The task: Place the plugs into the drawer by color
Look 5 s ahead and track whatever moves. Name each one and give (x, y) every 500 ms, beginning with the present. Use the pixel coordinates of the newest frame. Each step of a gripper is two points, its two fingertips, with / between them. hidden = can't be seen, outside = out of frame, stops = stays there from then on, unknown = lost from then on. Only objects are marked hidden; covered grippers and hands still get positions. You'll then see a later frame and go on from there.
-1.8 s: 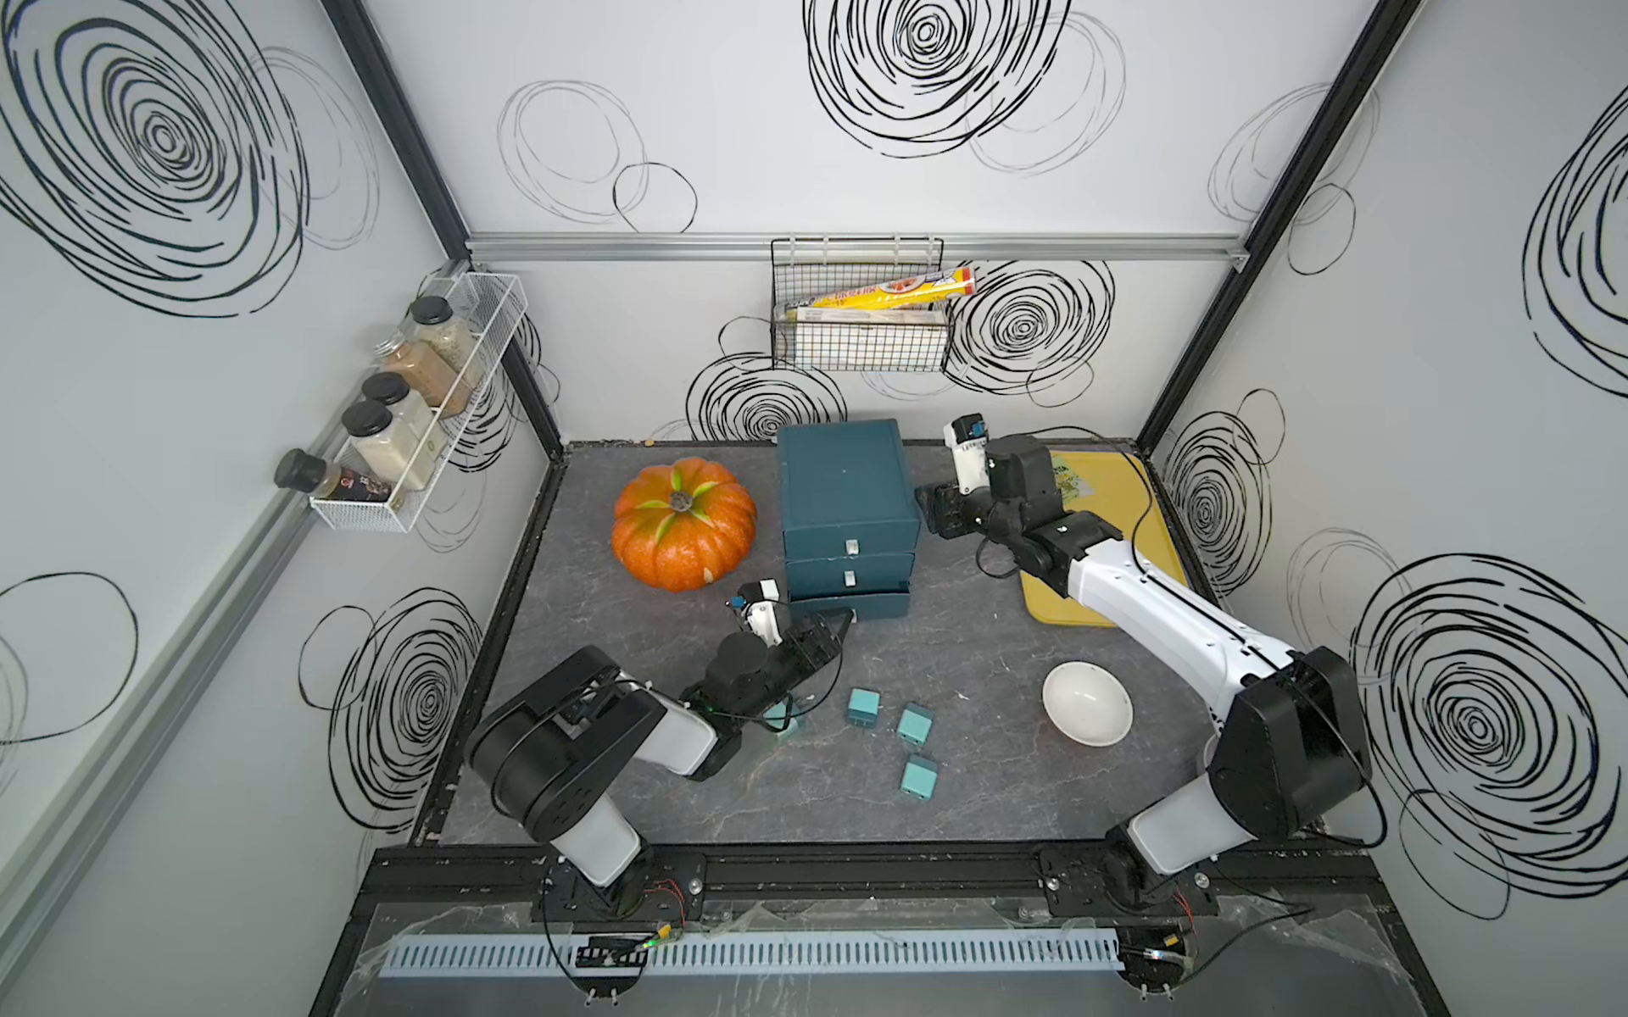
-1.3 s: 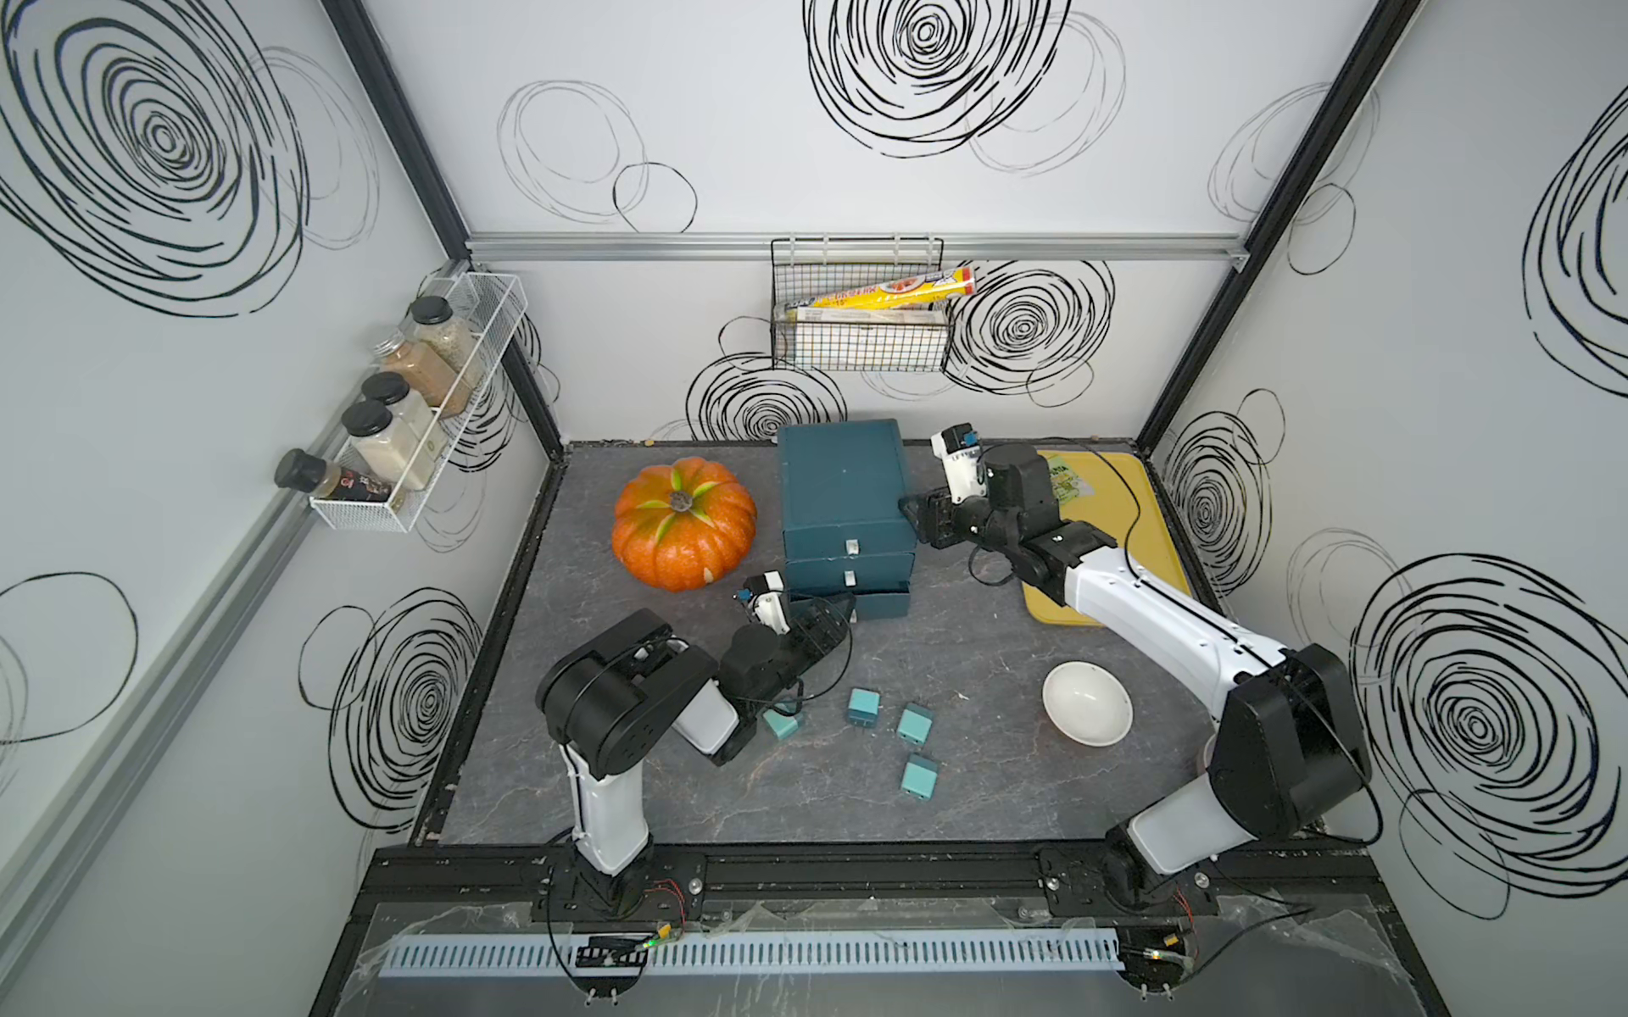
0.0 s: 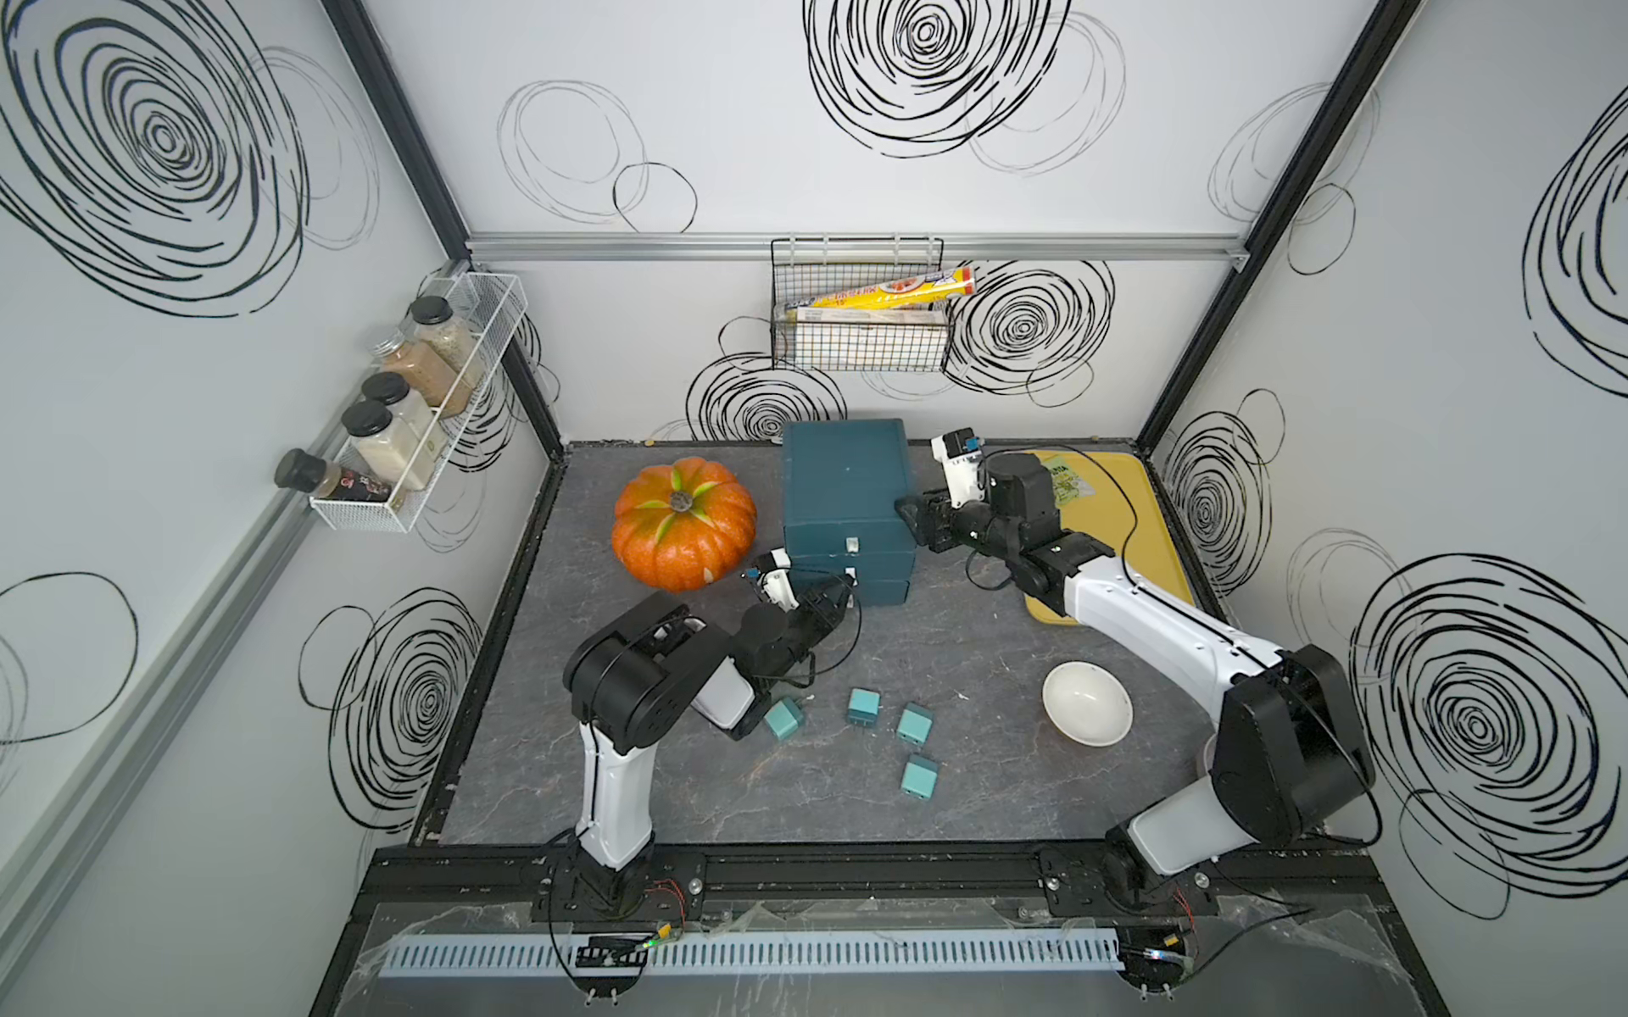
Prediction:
teal middle drawer: (847, 542) (850, 567) (850, 608) stops
teal plug: (918, 778) (918, 778) (918, 778) (918, 778) (918, 778) (918, 778) (918, 778) (911, 772) (903, 765) (892, 727) (881, 647)
robot's left gripper: (853, 581)/(854, 580) (852, 626)/(853, 625) (847, 662)/(848, 661) (839, 675)/(853, 669) (808, 679)/(835, 672) (775, 675)/(822, 685) (773, 692)/(821, 711) (770, 693)/(818, 711) (770, 695)/(818, 713) (798, 695)/(830, 723) (775, 637)/(818, 658)
robot's right gripper: (895, 506)/(921, 497) (893, 507)/(920, 498) (891, 505)/(918, 497) (891, 505)/(917, 496) (893, 514)/(925, 504) (938, 655)/(974, 644) (923, 807)/(960, 791) (886, 799)/(929, 781) (892, 780)/(916, 772) (877, 772)/(893, 758) (859, 628)/(884, 620)

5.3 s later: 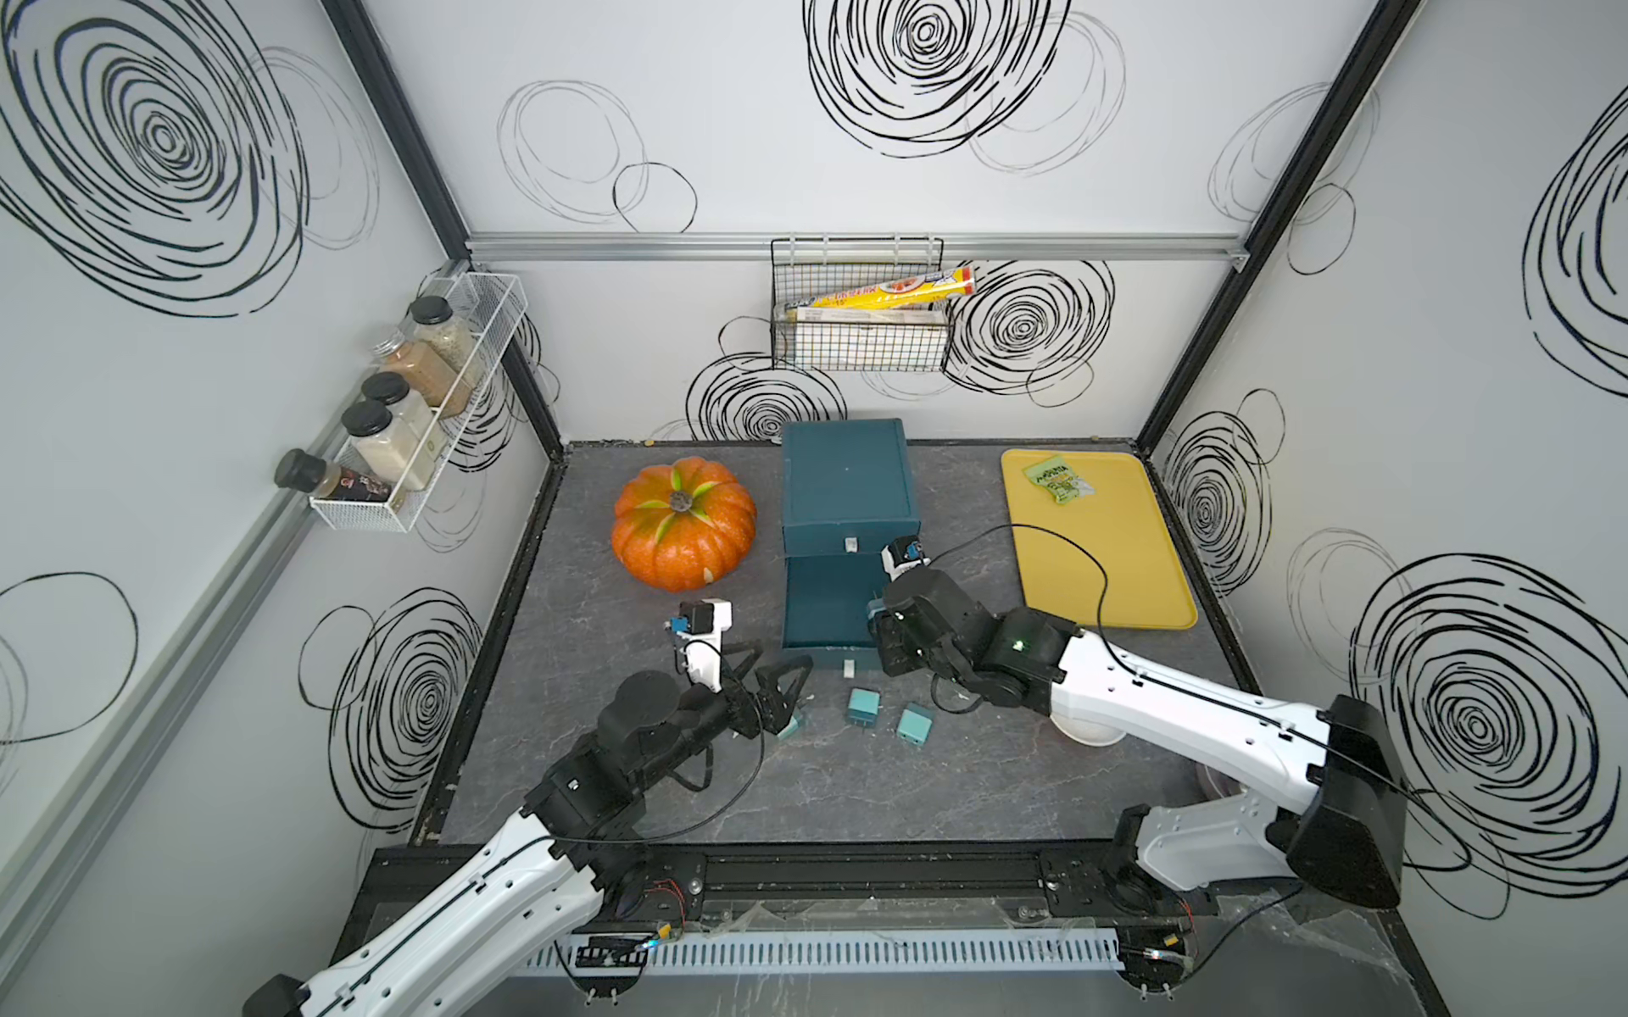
robot's left gripper: (762, 645)/(810, 660) (766, 654)/(814, 668) (768, 658)/(817, 671) (767, 657)/(816, 670) (756, 667)/(799, 671) (735, 714)/(781, 706) (734, 727)/(783, 718) (751, 710)/(803, 712) (768, 722)/(809, 728) (775, 723)/(826, 731) (778, 722)/(807, 724)
robot's right gripper: (874, 624)/(900, 617) (863, 607)/(889, 600) (864, 616)/(888, 609) (851, 614)/(892, 602) (877, 648)/(903, 632) (851, 702)/(879, 676) (840, 675)/(868, 650) (886, 692)/(912, 658) (911, 690)/(940, 655) (919, 685)/(951, 650) (922, 685)/(954, 650)

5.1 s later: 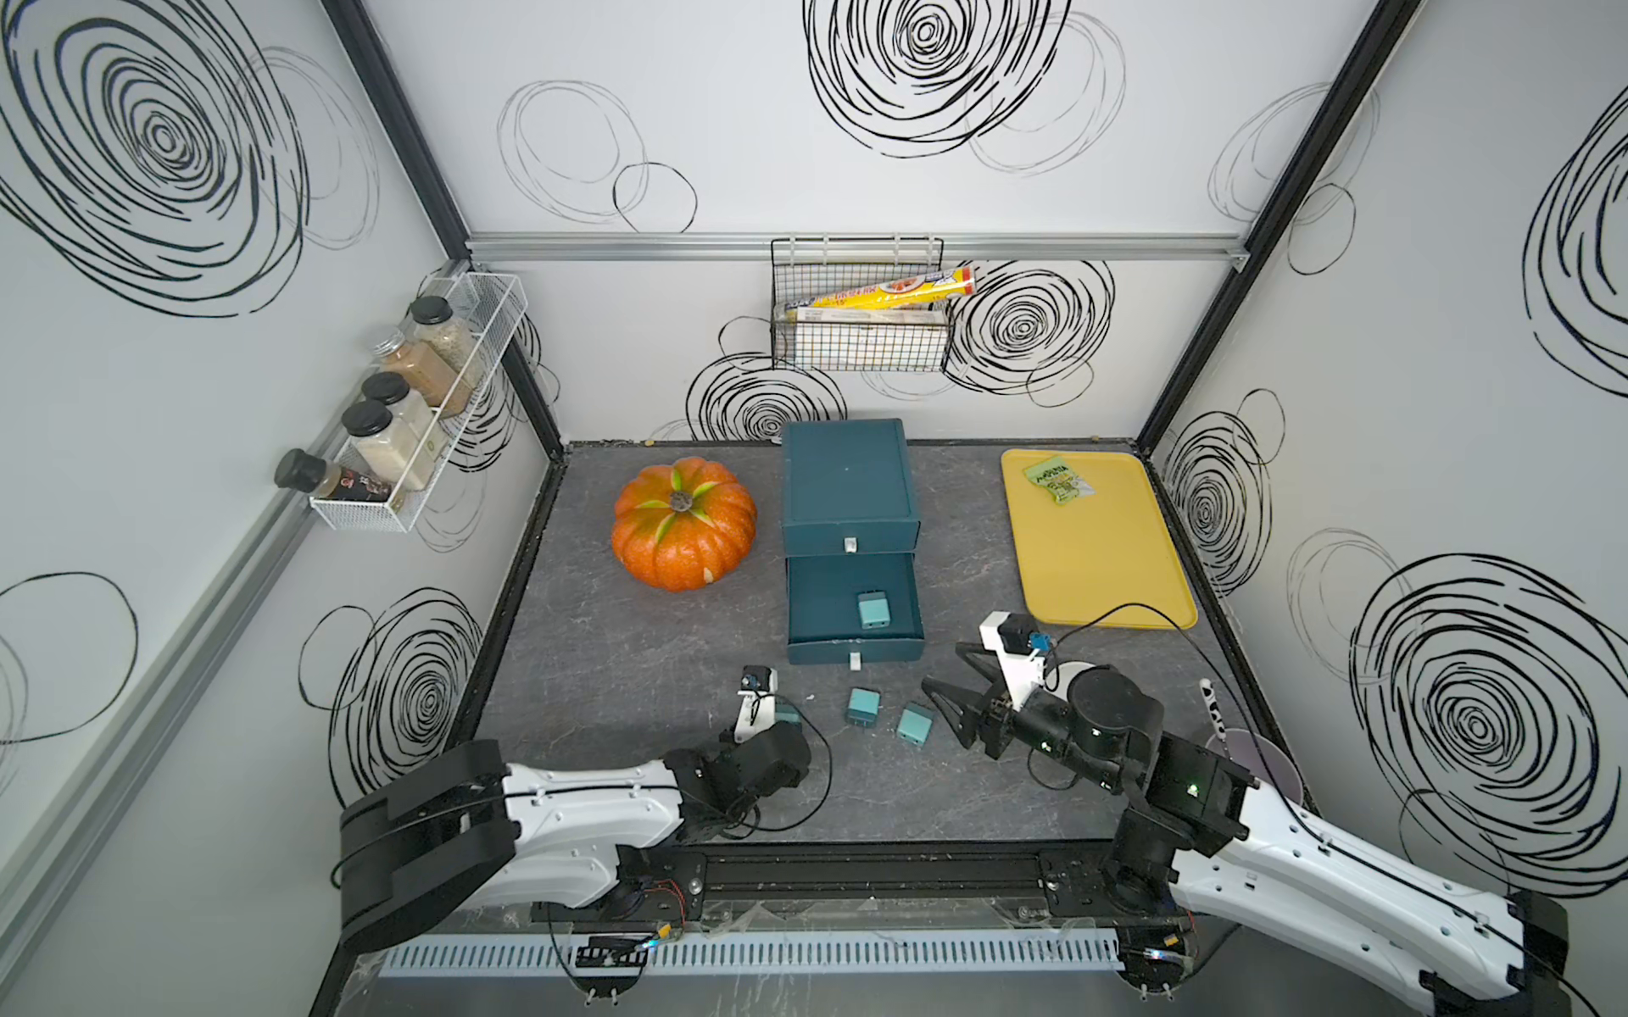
teal plug: (786, 720) (777, 639) hidden hidden hidden (824, 615) stops
teal plug: (913, 725) (913, 725) (913, 725) (913, 725) (913, 725) (913, 725) (912, 725) (909, 725) (912, 719) (878, 664) (850, 610)
robot's left gripper: (768, 728)/(797, 728) (749, 665)/(780, 662) (814, 618)/(845, 621) (806, 606)/(836, 609) (803, 603)/(848, 606) (785, 586)/(834, 589) (761, 644)/(807, 652) stops
robot's right gripper: (922, 684)/(954, 650) (931, 672)/(965, 643) (938, 668)/(972, 642) (937, 670)/(971, 644) (929, 674)/(965, 648) (915, 738)/(955, 719) (902, 758)/(947, 741) (881, 733)/(923, 720) (906, 740)/(930, 733) (858, 635)/(880, 625) (838, 619)/(859, 608)

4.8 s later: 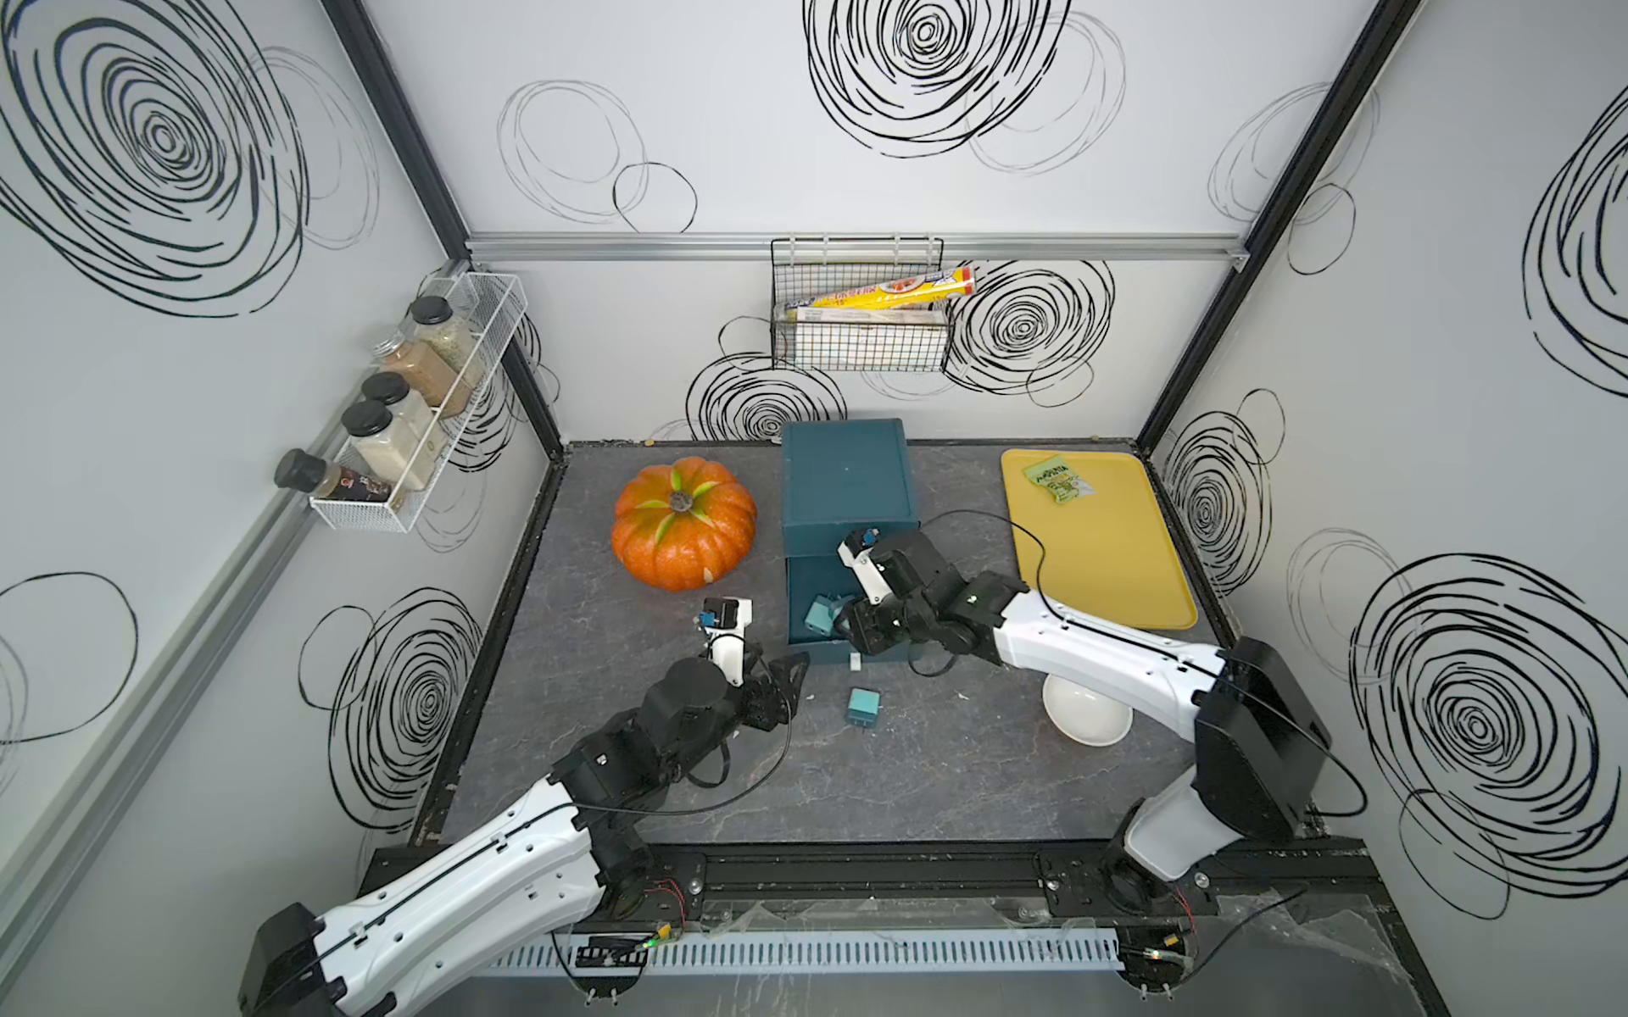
teal plug: (862, 707) (862, 707) (862, 707) (862, 707) (862, 707) hidden hidden (911, 717) hidden hidden hidden
robot's left gripper: (759, 647)/(807, 656) (760, 648)/(807, 657) (760, 648)/(807, 657) (786, 675)/(828, 687) (815, 740)/(872, 765) (829, 718)/(886, 737) (861, 715)/(889, 724) (893, 734)/(923, 748) (833, 622)/(867, 625) (820, 604)/(851, 607) (827, 601)/(862, 604)
robot's right gripper: (839, 623)/(860, 613) (857, 606)/(880, 596) (846, 607)/(879, 592) (885, 645)/(919, 627) (935, 676)/(982, 657) (945, 678)/(994, 659) (947, 676)/(996, 657) (952, 672)/(998, 653) (942, 677)/(987, 659) (939, 688)/(980, 668) (938, 690)/(980, 670)

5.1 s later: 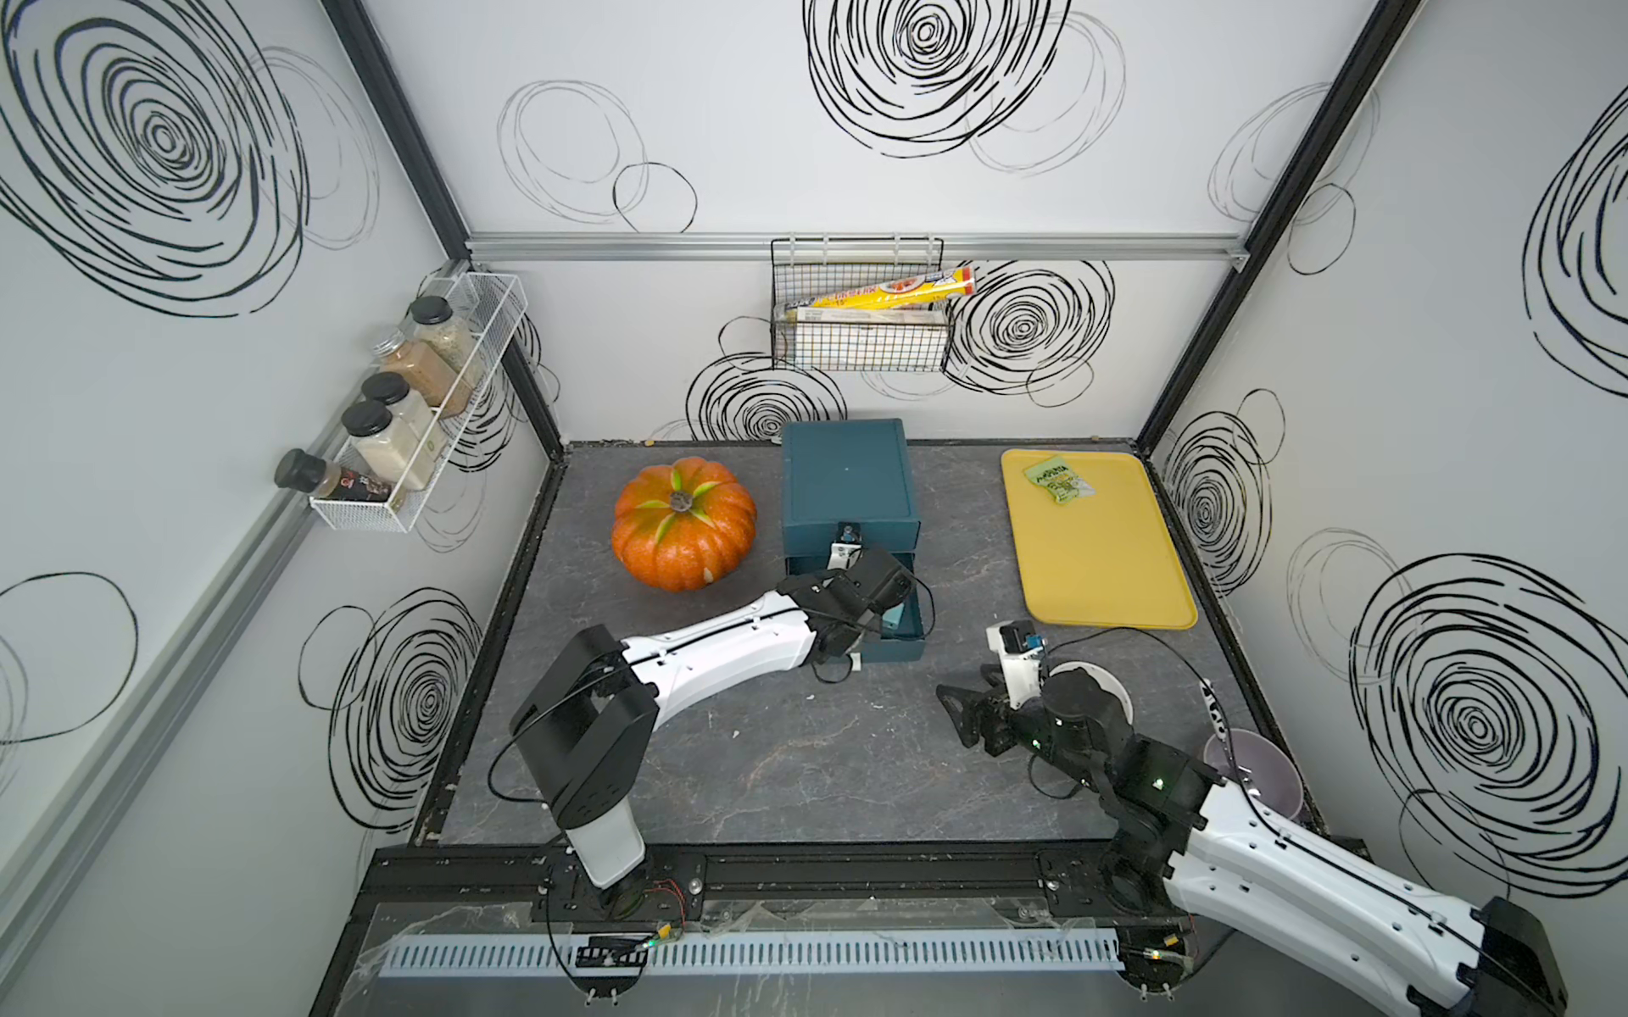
teal middle drawer: (852, 608) (852, 608) (852, 608) (852, 608) (852, 608) (852, 608) (852, 608) (851, 604) (845, 560) (847, 542) (847, 542)
teal plug: hidden hidden (822, 618) (822, 618) (822, 618) (822, 618) (824, 620) (823, 617) (814, 577) hidden hidden
robot's left gripper: (824, 601)/(865, 605) (812, 586)/(859, 588) (728, 589)/(763, 582) (752, 613)/(780, 608) (762, 615)/(788, 610) (764, 614)/(790, 610) (753, 467)/(811, 457) (785, 479)/(818, 475) (787, 475)/(817, 473) (749, 510)/(803, 506) (631, 603)/(698, 591)
robot's right gripper: (938, 691)/(980, 671) (935, 693)/(976, 672) (866, 598)/(885, 588) (862, 614)/(879, 604) (831, 601)/(847, 591) (825, 610)/(841, 599) (843, 655)/(864, 635) (844, 674)/(868, 657) (822, 601)/(847, 589) (832, 582)/(873, 562) (986, 546)/(1061, 535)

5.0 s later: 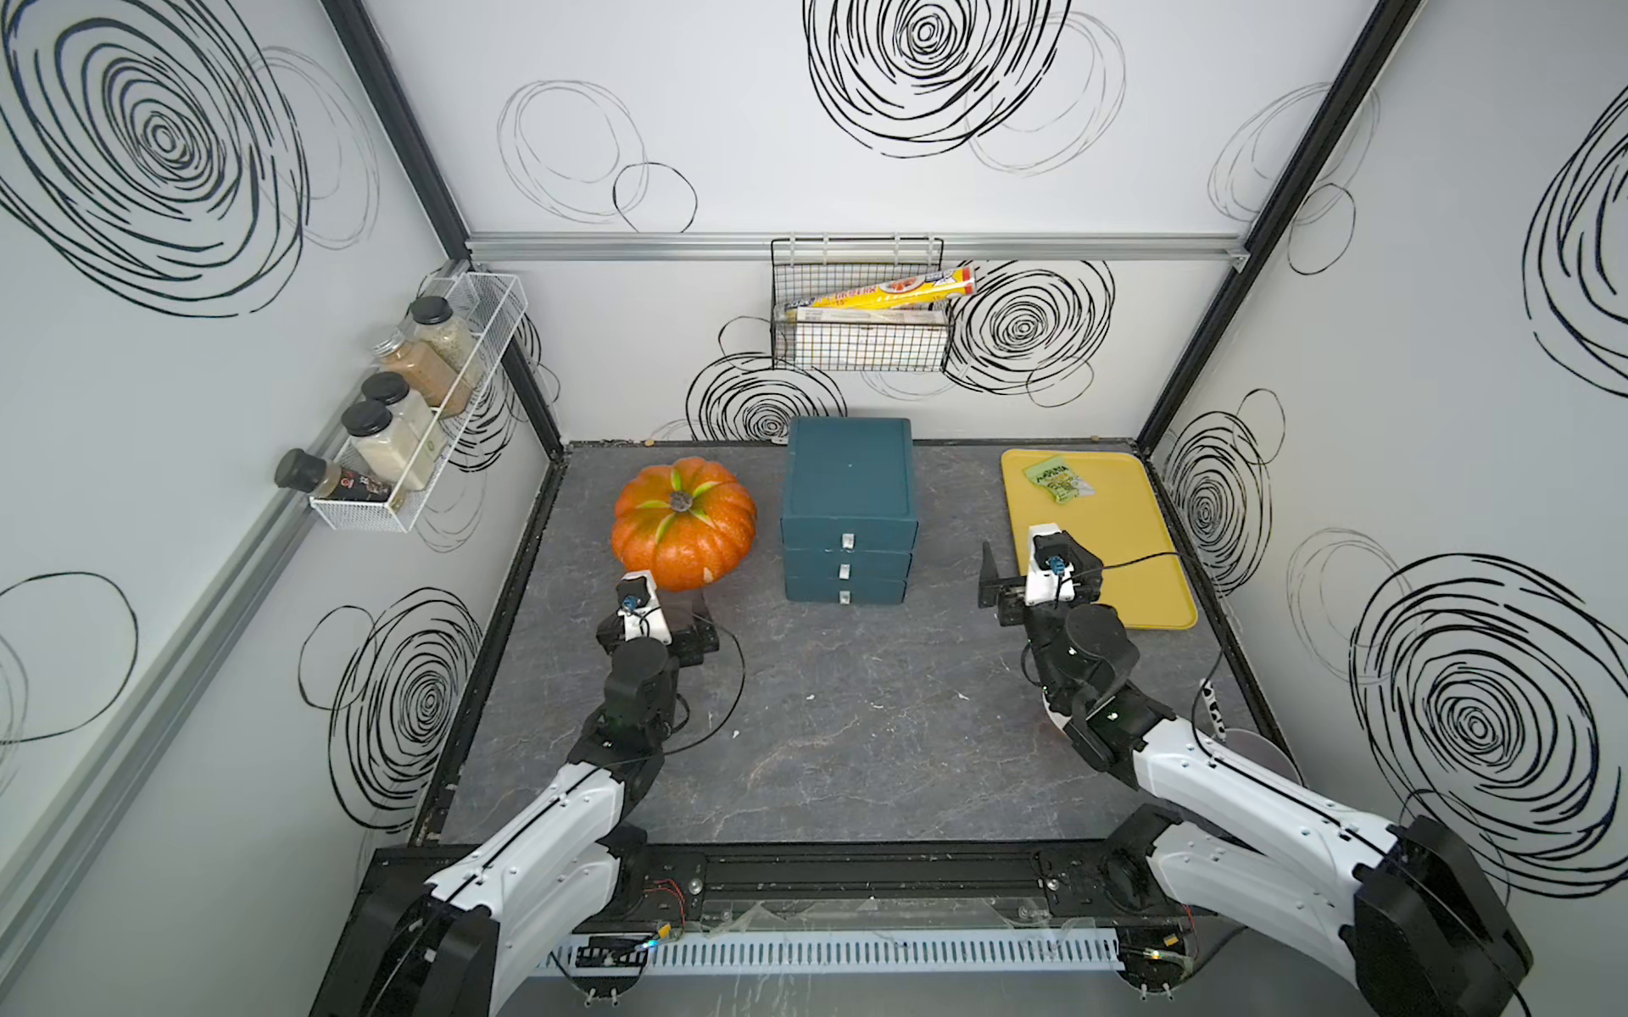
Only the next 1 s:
robot's left gripper: (631, 603)/(698, 592) (591, 605)/(655, 587) (617, 577)/(679, 569)
robot's right gripper: (986, 546)/(1061, 535) (1061, 594)/(1132, 602) (1072, 575)/(1140, 589)

